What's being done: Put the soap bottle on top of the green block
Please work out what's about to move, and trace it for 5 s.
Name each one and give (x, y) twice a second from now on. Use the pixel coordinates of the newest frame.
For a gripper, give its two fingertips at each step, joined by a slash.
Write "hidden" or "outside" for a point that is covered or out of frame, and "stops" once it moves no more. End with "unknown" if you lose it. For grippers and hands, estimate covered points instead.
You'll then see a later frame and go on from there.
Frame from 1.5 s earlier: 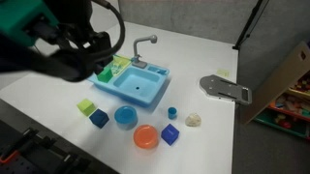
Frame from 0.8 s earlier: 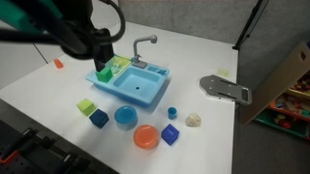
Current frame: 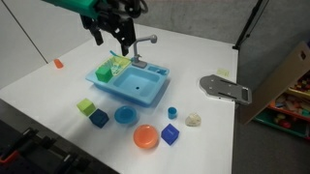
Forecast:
gripper: (124, 55)/(101, 46) (139, 54)/(120, 45) (155, 65)/(140, 56) (173, 87)/(157, 76) (187, 103)/(171, 90) (192, 112)/(177, 98) (196, 113)/(181, 99) (199, 120)/(185, 104) (200, 126)/(188, 110) (200, 127)/(189, 113) (197, 122)/(193, 117)

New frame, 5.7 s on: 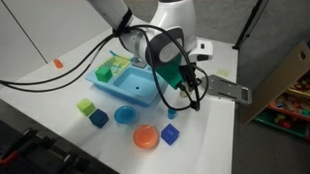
beige soap bottle: (185, 90) (163, 80) (150, 77) (144, 73) (125, 58) (110, 59) (95, 60) (97, 62) (99, 64) stops
gripper: (191, 91)/(187, 87) (167, 80)/(162, 77) (155, 79)/(150, 76) (149, 74)/(144, 71) (130, 59)/(125, 57) (111, 58)/(106, 56) (100, 61)/(94, 59) (101, 60)/(95, 59) (103, 64)/(97, 63) (106, 66)/(96, 65) (109, 64)/(91, 61)

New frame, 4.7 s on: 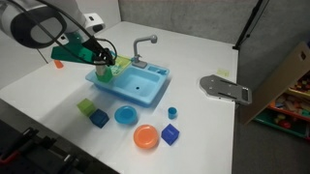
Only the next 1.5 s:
gripper: (108, 66)/(93, 63) (108, 60)/(90, 57) (107, 42)/(86, 39) (103, 20)/(79, 17)

